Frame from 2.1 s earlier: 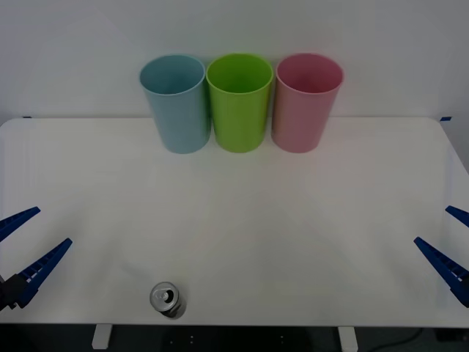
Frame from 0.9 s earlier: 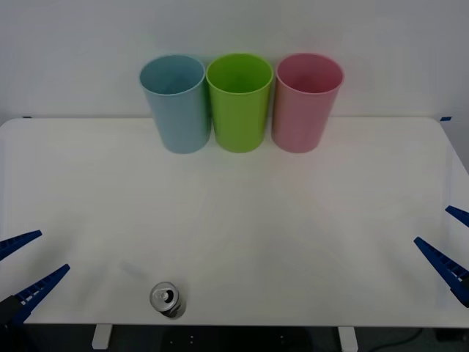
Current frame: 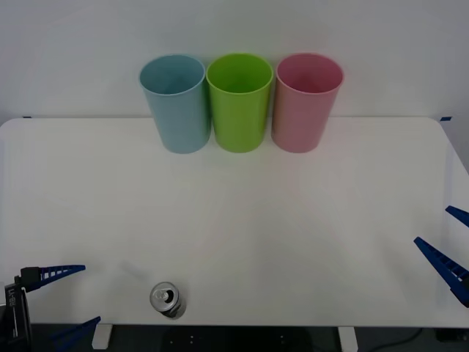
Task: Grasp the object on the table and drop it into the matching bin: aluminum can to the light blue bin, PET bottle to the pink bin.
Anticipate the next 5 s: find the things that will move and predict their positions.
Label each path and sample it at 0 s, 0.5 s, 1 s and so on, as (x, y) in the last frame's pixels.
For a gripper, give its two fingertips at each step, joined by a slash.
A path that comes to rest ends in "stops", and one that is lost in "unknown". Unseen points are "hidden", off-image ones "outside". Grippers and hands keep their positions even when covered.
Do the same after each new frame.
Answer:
aluminum can: (167, 300) (167, 300) (167, 300) (167, 300) (167, 300) (167, 300) (169, 301) (167, 296) (167, 263) (167, 224) (166, 177)
robot's left gripper: (97, 314)/(82, 268) (120, 330)/(108, 280) (150, 329)/(136, 280) (163, 327)/(149, 278) (179, 324)/(165, 276) (188, 322)/(173, 274) (185, 308)/(178, 286) (181, 294)/(180, 291) (176, 264)/(175, 262) (179, 218)/(177, 216) (175, 172)/(173, 171)

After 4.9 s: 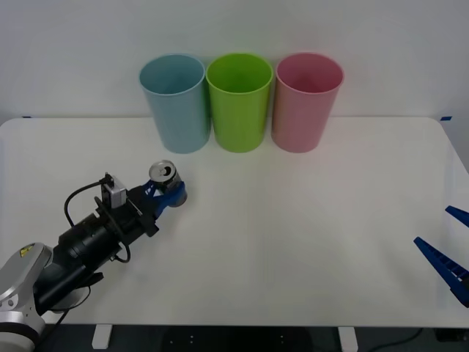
aluminum can: (168, 183) (152, 141) (138, 107) (130, 80) (136, 59) (142, 39) (151, 27) (158, 25) hidden hidden hidden
robot's left gripper: (178, 177)/(176, 176) (161, 133)/(159, 132) (148, 100)/(146, 99) (132, 69)/(130, 69) (130, 38)/(128, 38) (142, 25)/(140, 25) (159, 21)/(157, 21) (163, 21)/(160, 21) (177, 21)/(147, 21) (186, 22)/(145, 23) (180, 27)/(141, 29)

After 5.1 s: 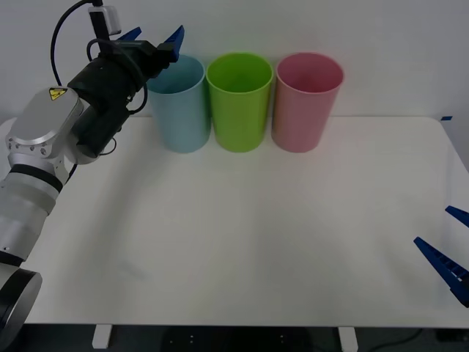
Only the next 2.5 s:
robot's left gripper: (177, 28)/(139, 30) (153, 52)/(117, 49) (123, 85)/(88, 76) (95, 120)/(61, 104) (71, 158)/(41, 134) (54, 188)/(22, 160)

